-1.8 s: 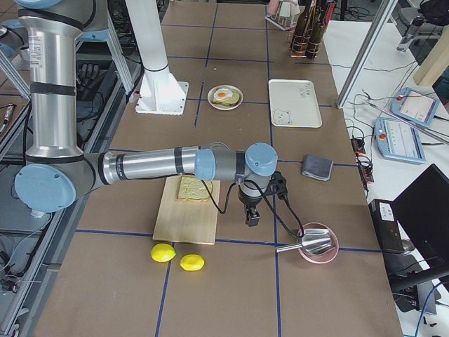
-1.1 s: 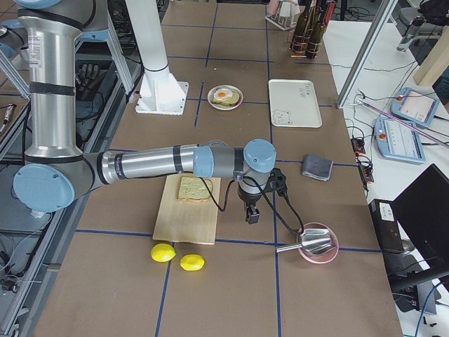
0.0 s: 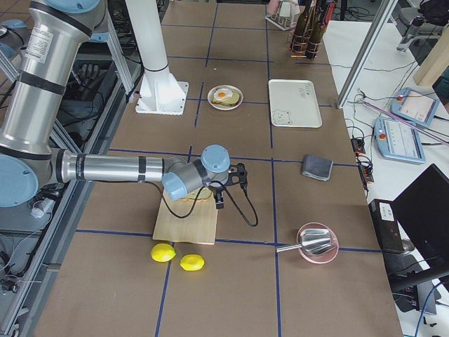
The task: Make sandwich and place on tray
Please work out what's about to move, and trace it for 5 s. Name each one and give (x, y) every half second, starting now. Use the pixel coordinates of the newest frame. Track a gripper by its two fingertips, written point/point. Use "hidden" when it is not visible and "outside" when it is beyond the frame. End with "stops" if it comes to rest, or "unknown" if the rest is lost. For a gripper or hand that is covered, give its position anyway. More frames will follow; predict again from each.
top bread slice: (194, 188) (194, 188) (194, 188) (194, 188) (194, 188) (194, 188) (194, 188) (194, 185) (195, 170) (212, 136) (221, 100)
robot's right gripper: (216, 182)/(219, 203) (205, 182)/(205, 201) (201, 186)/(199, 201) (197, 191)/(195, 205) (197, 191)/(194, 204) (196, 192)/(194, 203) (195, 193)/(193, 203) (194, 197)/(194, 199) (194, 182)/(194, 184) (210, 142)/(210, 143) (221, 103)/(221, 104)

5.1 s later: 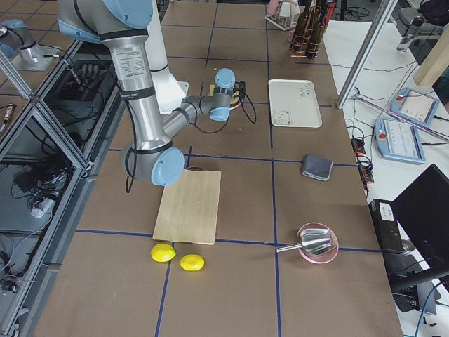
robot's left gripper: outside outside outside outside outside outside (253, 8)/(250, 10) (242, 45)/(240, 46) (226, 77)/(226, 78) (223, 85)/(223, 86) (226, 88)/(226, 89)
robot's right gripper: (221, 98)/(221, 99) (224, 93)/(224, 94) (224, 95)/(224, 96) (224, 95)/(224, 97) (224, 96)/(224, 97) (225, 95)/(224, 100) (235, 90)/(230, 105) (236, 97)/(233, 112) (238, 106)/(236, 122) stops

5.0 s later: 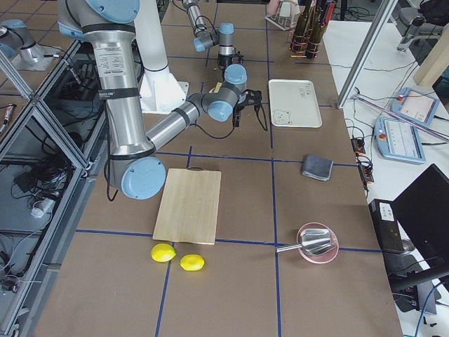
top bread slice: (225, 93) (225, 93) (226, 93) (250, 90) (272, 94) (290, 99) stops
round white plate: (225, 98) (225, 98) (226, 98) (250, 95) (272, 100) (290, 105) stops
bread slice with fried egg: hidden hidden hidden (253, 94) (272, 100) (289, 105) stops
robot's left gripper: (225, 88)/(226, 89) (226, 90)/(226, 90) (227, 90)/(227, 90) (243, 86)/(243, 86) (270, 93)/(270, 93) (278, 97)/(279, 97) (278, 95)/(282, 96) (270, 79)/(275, 81) (253, 55)/(254, 57) (253, 21)/(251, 25) outside
robot's right gripper: (238, 109)/(237, 125) (238, 111)/(236, 127) (238, 112)/(236, 128) (236, 112)/(234, 128) (234, 113)/(231, 130) (232, 115)/(230, 132) (232, 115)/(230, 132) (234, 116)/(231, 134) (236, 145)/(234, 165) (230, 185)/(233, 207) (234, 187)/(237, 210)

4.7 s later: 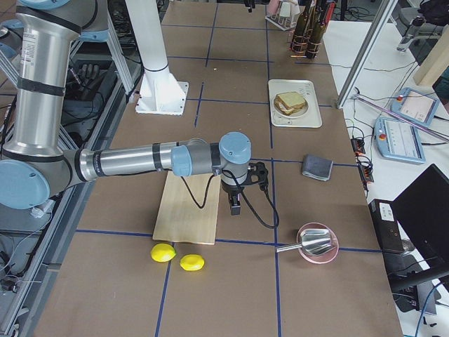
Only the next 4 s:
robot's left gripper: (252, 10)/(249, 13) outside outside outside outside outside outside stops
robot's right gripper: (231, 188)/(234, 210) (234, 187)/(237, 210) (234, 186)/(237, 209) (234, 185)/(236, 207) (235, 182)/(237, 205) (236, 181)/(240, 203) (239, 187)/(243, 209) (242, 186)/(246, 209) (245, 187)/(248, 210)

